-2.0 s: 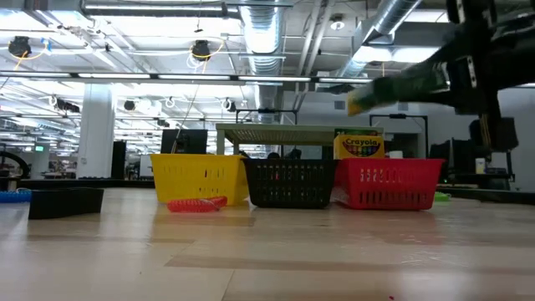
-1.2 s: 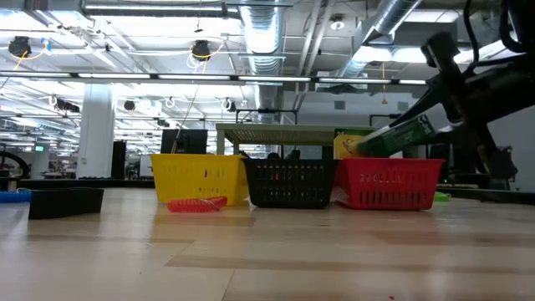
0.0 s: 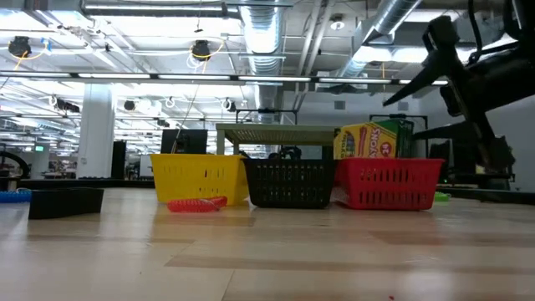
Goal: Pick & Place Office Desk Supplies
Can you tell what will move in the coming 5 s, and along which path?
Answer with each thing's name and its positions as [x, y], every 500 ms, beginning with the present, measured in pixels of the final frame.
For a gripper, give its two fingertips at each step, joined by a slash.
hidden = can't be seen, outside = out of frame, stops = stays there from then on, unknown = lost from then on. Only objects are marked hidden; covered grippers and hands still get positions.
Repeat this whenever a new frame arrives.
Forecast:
yellow and green crayon box: [369, 146] [369, 146] [368, 146] [369, 147] [380, 150] [392, 157] [395, 160] [395, 160] [395, 160] hidden hidden
robot's right gripper: [386, 104]/[399, 136] [393, 67]/[399, 95] [374, 67]/[380, 91] [371, 98]/[381, 122] [383, 106]/[394, 128] [396, 112]/[408, 133] [411, 117]/[424, 139] [404, 114]/[418, 136] [408, 114]/[421, 137] [387, 109]/[400, 132] [498, 62]/[503, 94]

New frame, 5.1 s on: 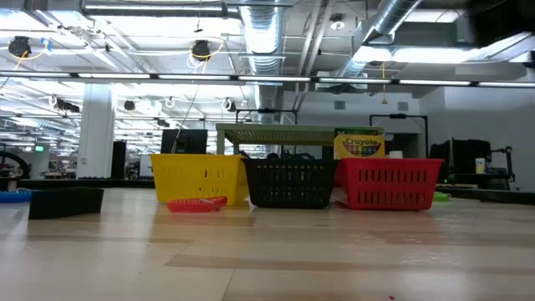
green coil keychain: [436, 197] [436, 197] [436, 197] [436, 197] [436, 197] [436, 197] [437, 197] [440, 197] [440, 193] [437, 165] [396, 104]
robot's right gripper: outside outside [436, 43]/[445, 47] [419, 83]/[429, 85] [423, 148]/[432, 148] [416, 171]/[426, 173] [421, 189]/[431, 191] [427, 200]/[437, 201] [437, 201]/[439, 201] [434, 167]/[435, 167] [391, 99]/[391, 99]

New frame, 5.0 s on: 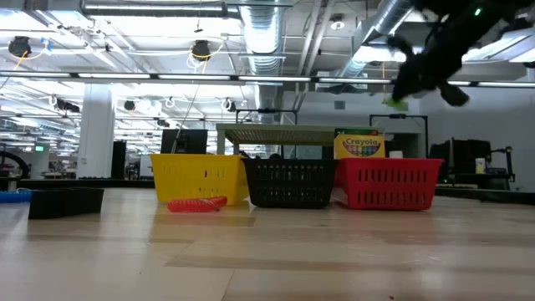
green coil keychain: [396, 104] hidden hidden hidden hidden hidden hidden [227, 32] [218, 90] [209, 149] hidden
robot's left gripper: outside outside outside outside outside outside outside [220, 21]/[220, 21] [200, 119]/[200, 119] [208, 141]/[210, 140] [204, 140]/[219, 129]
robot's right gripper: [391, 99]/[391, 99] outside outside outside outside outside outside outside outside outside outside

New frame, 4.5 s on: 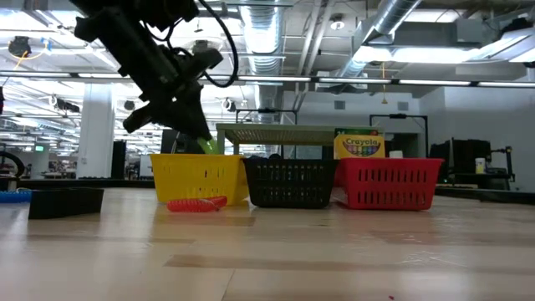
robot's left gripper: [208, 141]/[210, 140] [204, 140]/[219, 129] [173, 121]/[189, 111] [155, 159]/[173, 155] [159, 185]/[178, 182] [158, 184]/[173, 183] [156, 194]/[170, 193] [157, 196]/[161, 196] [151, 189]/[151, 189] [172, 154]/[172, 154] [218, 119]/[219, 119]

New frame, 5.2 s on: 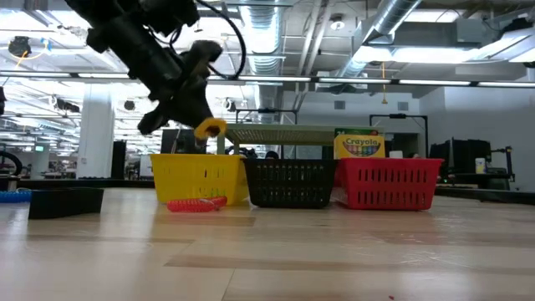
blue coil keychain: [13, 196] [13, 196] [13, 196] [13, 196] [13, 196] [12, 196] [11, 196] [9, 196] [87, 169] [164, 103] [201, 82]
robot's left gripper: [217, 136]/[217, 135] [212, 148]/[222, 140] [191, 126]/[202, 112] [103, 133]/[120, 118] [51, 158]/[72, 151] [25, 184]/[45, 184] [6, 208]/[24, 210] [15, 207]/[16, 207] [93, 164]/[93, 164] [178, 87]/[178, 86] [221, 59]/[221, 59]

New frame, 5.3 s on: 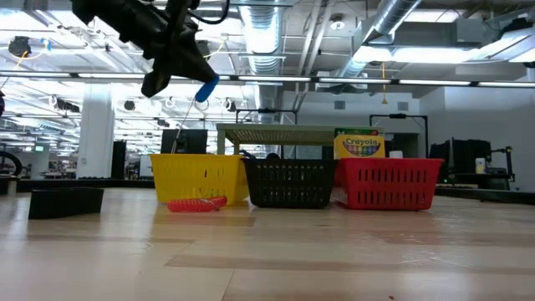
blue coil keychain: [206, 89] [205, 135] hidden hidden hidden hidden hidden hidden hidden hidden hidden
robot's left gripper: [216, 80]/[216, 80] [211, 136]/[211, 136] [210, 144]/[210, 143] [208, 145]/[218, 136] [207, 41]/[208, 12] [178, 11]/outside [185, 22]/outside [197, 51]/[170, 28] [204, 145]/[177, 161] [198, 179]/[188, 186] [206, 190]/[199, 195]

